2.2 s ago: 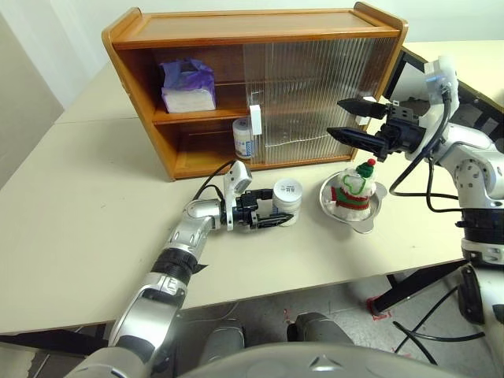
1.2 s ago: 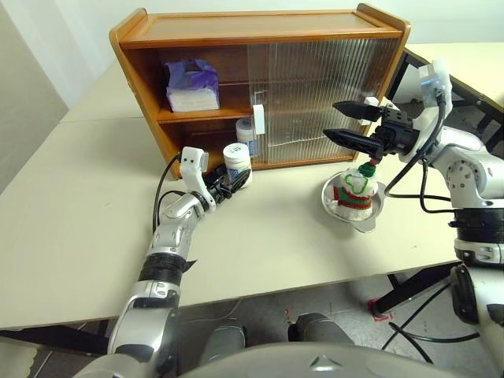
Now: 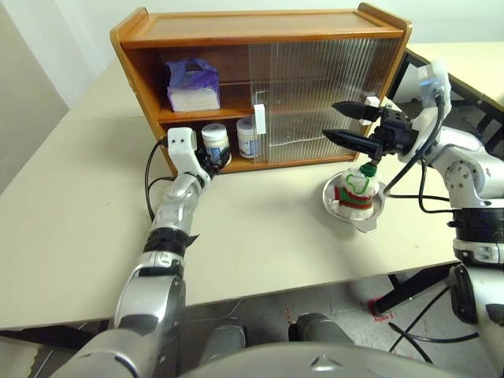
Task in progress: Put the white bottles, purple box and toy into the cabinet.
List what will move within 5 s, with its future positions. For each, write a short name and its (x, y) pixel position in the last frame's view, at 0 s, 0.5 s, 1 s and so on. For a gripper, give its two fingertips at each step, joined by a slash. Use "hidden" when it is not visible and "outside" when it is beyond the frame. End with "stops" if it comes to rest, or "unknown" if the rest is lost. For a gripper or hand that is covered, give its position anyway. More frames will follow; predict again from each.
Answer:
ribbed glass sliding door: (306, 104) (306, 104) (306, 104) (306, 104) (306, 104) (306, 104) (306, 104) (299, 104) (282, 106) (265, 107) (242, 108)
left gripper: (206, 143)/(229, 147) (206, 138)/(230, 141) (201, 139)/(224, 143) (194, 141)/(230, 145) (207, 144)/(241, 150) (249, 141)/(268, 149) (279, 128)/(284, 130) (270, 116)/(276, 117) (248, 117)/(254, 118) (227, 118)/(233, 118) (203, 121)/(210, 121)

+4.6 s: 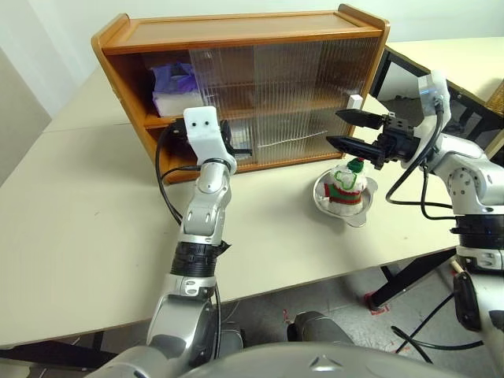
ribbed glass sliding door: (257, 108) (238, 108) (220, 109) (205, 109) stops
cracked ribbed glass sliding door: (320, 102) (320, 102) (320, 102) (320, 102) (320, 102) (320, 102) (320, 102) (318, 102) (306, 103) (286, 103) (255, 105)
left gripper: (219, 120)/(225, 120) (199, 121)/(206, 121) (180, 123)/(186, 123) (182, 123)/(192, 126) (232, 123)/(253, 138) (226, 133)/(246, 157) (225, 140)/(242, 165) (223, 140)/(241, 165) (223, 138)/(241, 163) stops
right gripper: (325, 138)/(335, 113) (324, 138)/(334, 112) (322, 137)/(332, 112) (320, 136)/(330, 111) (328, 129)/(334, 112) (355, 117)/(357, 113) (377, 111)/(378, 107) (373, 108)/(375, 105) (360, 110)/(362, 107) (339, 113)/(340, 109) (310, 114)/(312, 111)

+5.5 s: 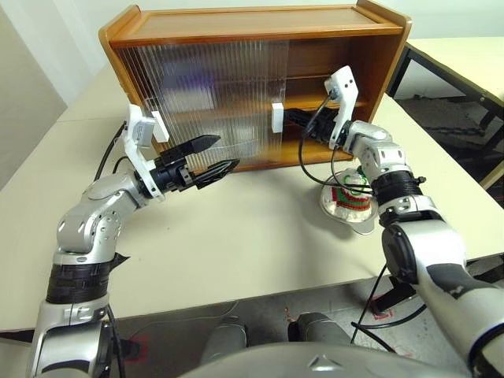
white plush toy with green hat: (352, 193) (352, 193) (352, 193) (352, 193) (352, 193) (352, 193) (348, 192) (344, 173) (345, 127) (339, 99) (331, 86)
left gripper: (220, 137)/(240, 161) (225, 136)/(244, 160) (231, 133)/(250, 158) (233, 133)/(250, 157) (234, 134)/(251, 158) (233, 134)/(250, 159) (230, 133)/(247, 157) (231, 132)/(248, 157) (234, 132)/(251, 157) (232, 135)/(250, 160) (229, 137)/(248, 161)
right gripper: (282, 116)/(283, 113) (303, 111)/(306, 107) (336, 104)/(342, 98) (361, 144)/(382, 128) (365, 185)/(383, 169) (347, 196)/(363, 179) (345, 196)/(354, 184) (345, 177)/(351, 169) (347, 131)/(352, 124) (342, 103)/(347, 97) (334, 90)/(339, 85)

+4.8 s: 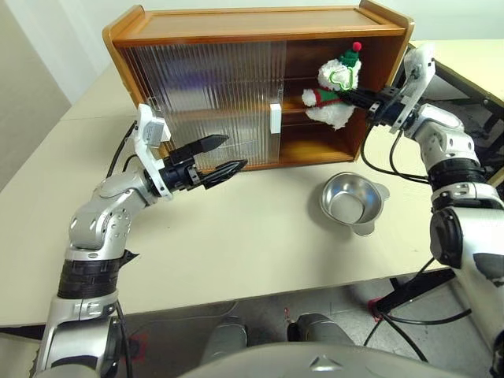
white plush toy with green hat: (333, 90) (329, 81) (320, 73) (318, 70) (315, 74) (313, 79) stops
right gripper: (335, 94)/(341, 89) (332, 84)/(337, 79) (324, 77)/(330, 73) (320, 77)/(333, 70) (335, 94)/(352, 87) (355, 115)/(375, 109) (371, 142)/(385, 137) (378, 176)/(385, 162) (382, 206)/(383, 185) (378, 206)/(379, 186) (377, 193)/(378, 187)

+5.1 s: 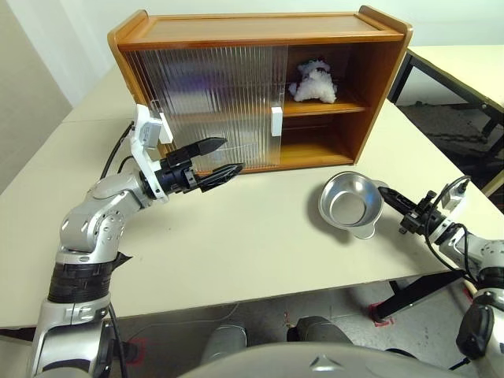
steel bowl: (351, 202) (328, 174) (317, 146) (313, 140) (310, 141) (320, 139) (327, 140) (329, 140) (321, 140) stops
left gripper: (227, 139)/(245, 165) (228, 138)/(246, 163) (228, 138)/(246, 163) (222, 138)/(240, 164) (208, 138)/(229, 163) (206, 137)/(228, 162) (205, 136)/(227, 161) (211, 132)/(233, 158) (217, 132)/(236, 157) stops
right gripper: (377, 191)/(378, 187) (356, 161)/(357, 158) (346, 137)/(348, 134) (341, 135)/(343, 133) (335, 139)/(338, 136) (346, 139)/(350, 137) (354, 142)/(358, 132) (359, 146)/(364, 128) (354, 157)/(354, 141) (302, 180)/(322, 165) (274, 156)/(276, 154)

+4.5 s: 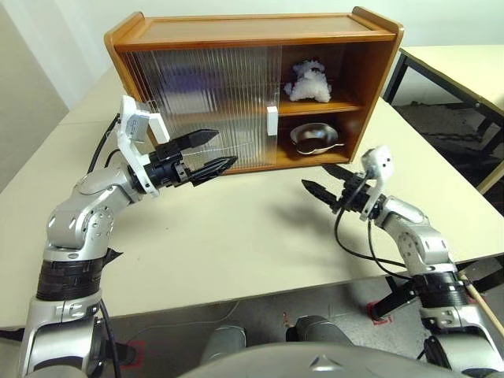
cracked ribbed glass sliding door: (220, 108) (220, 108) (220, 108) (220, 108) (255, 106) (294, 104) (323, 102) stops
left gripper: (219, 132)/(238, 158) (216, 132)/(235, 158) (212, 134)/(232, 159) (213, 134)/(232, 159) (215, 132)/(235, 158) (217, 132)/(236, 158) (220, 131)/(239, 157) (220, 131)/(239, 157) (219, 135)/(238, 161) (137, 167)/(166, 176) (87, 186)/(123, 186)
right gripper: (302, 180)/(322, 165) (274, 156)/(276, 154) (244, 133)/(247, 131) (263, 117)/(267, 115) (290, 106)/(295, 106) (328, 113)/(333, 113) (361, 109)/(366, 108) (354, 120)/(366, 119) (358, 154)/(393, 149) (369, 161)/(402, 155) (375, 165)/(407, 159)

